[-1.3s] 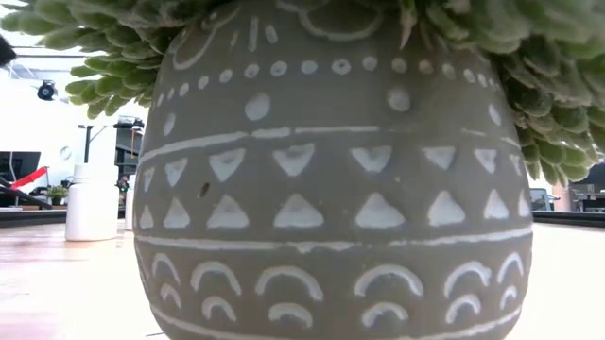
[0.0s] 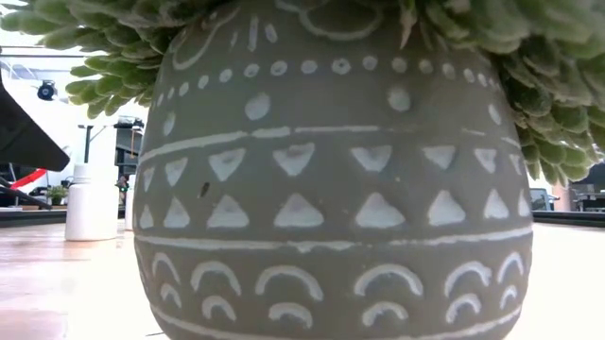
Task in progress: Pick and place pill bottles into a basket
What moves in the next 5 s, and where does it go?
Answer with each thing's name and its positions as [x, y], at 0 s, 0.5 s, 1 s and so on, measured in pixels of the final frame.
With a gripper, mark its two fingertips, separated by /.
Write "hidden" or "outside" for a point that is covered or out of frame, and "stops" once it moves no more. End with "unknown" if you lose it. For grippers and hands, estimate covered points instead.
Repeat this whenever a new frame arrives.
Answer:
robot's left gripper: [32, 154]/[54, 156] [55, 164]/[77, 170] [70, 160]/[91, 166] [76, 166]/[96, 174] [59, 174]/[84, 183] [77, 173]/[102, 183] [82, 199]/[100, 214] [93, 180]/[118, 183] [41, 176]/[67, 183] [46, 179]/[65, 186] [49, 174]/[81, 185]

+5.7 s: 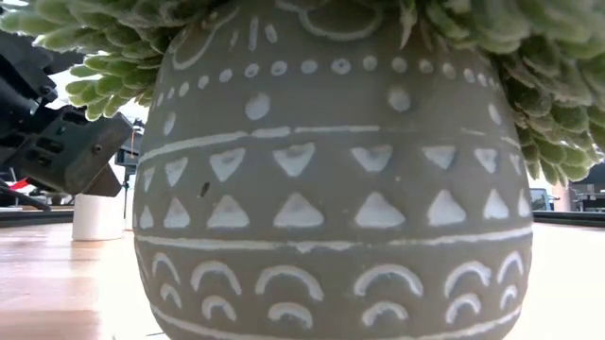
robot's left gripper: [77, 174]/[112, 185] [66, 158]/[100, 166] [59, 49]/[58, 42] [125, 39]/[92, 11] [150, 55]/[124, 36] [112, 123]/[70, 114] [122, 125]/[90, 113] [139, 145]/[111, 137] [136, 165]/[105, 159] [130, 176]/[99, 170] [128, 164]/[109, 159]

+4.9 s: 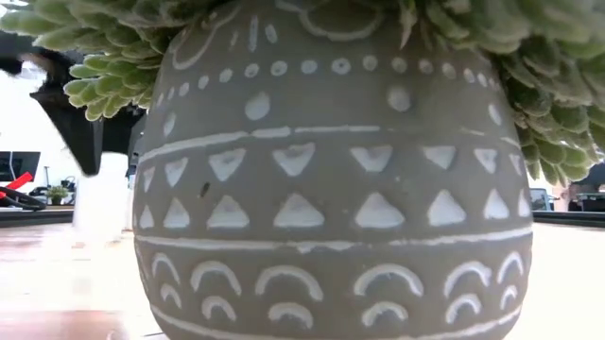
robot's left gripper: [123, 173]/[104, 169] [140, 114]/[121, 103] [195, 93]/[179, 83] [261, 93]/[249, 84] [275, 113]/[265, 107] [286, 112]/[276, 106] [287, 137]/[278, 133] [285, 163]/[275, 160] [291, 169]/[280, 166] [281, 153]/[268, 148] [253, 113]/[237, 103]

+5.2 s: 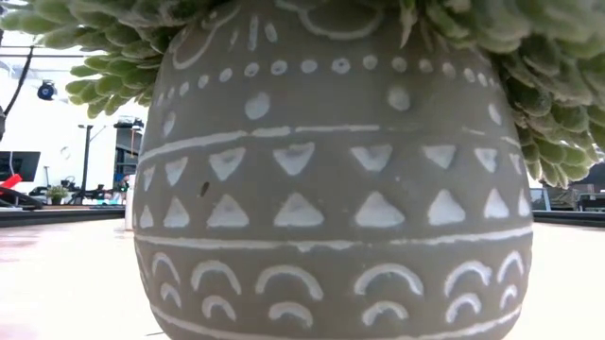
robot's left gripper: [241, 112]/[226, 103] [191, 147]/[182, 143] [171, 164]/[166, 160] [161, 173]/[155, 170] [166, 171]/[160, 168] [167, 168]/[161, 165] [157, 171]/[151, 167] [153, 181]/[146, 178] [159, 182]/[154, 179] [181, 164]/[177, 160] [230, 106]/[226, 97]

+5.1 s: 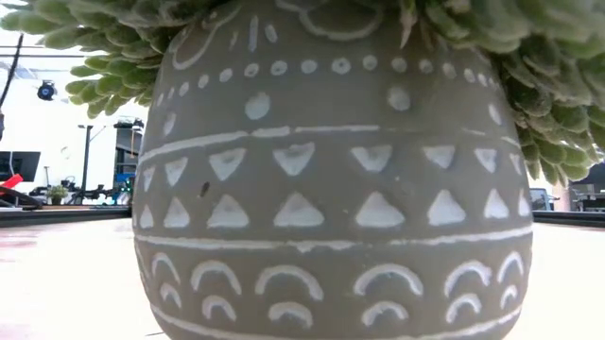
robot's left gripper: [242, 101]/[238, 92] [276, 130]/[273, 126] [277, 164]/[273, 163] [278, 174]/[272, 174] [282, 120]/[276, 115] [332, 85]/[334, 77] [330, 105]/[330, 100] [262, 82]/[257, 79] [212, 82]/[203, 78] [170, 30]/[149, 24] [142, 42]/[122, 32]

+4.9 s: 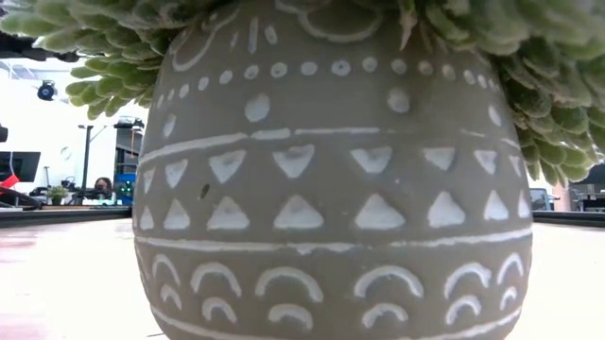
robot's left gripper: [148, 43]/[129, 34] [138, 30]/[118, 17] [143, 32]/[125, 20] [147, 61]/[127, 54] [157, 93]/[146, 89] [158, 97]/[147, 95] [159, 103]/[148, 102] [160, 108]/[149, 107] stops

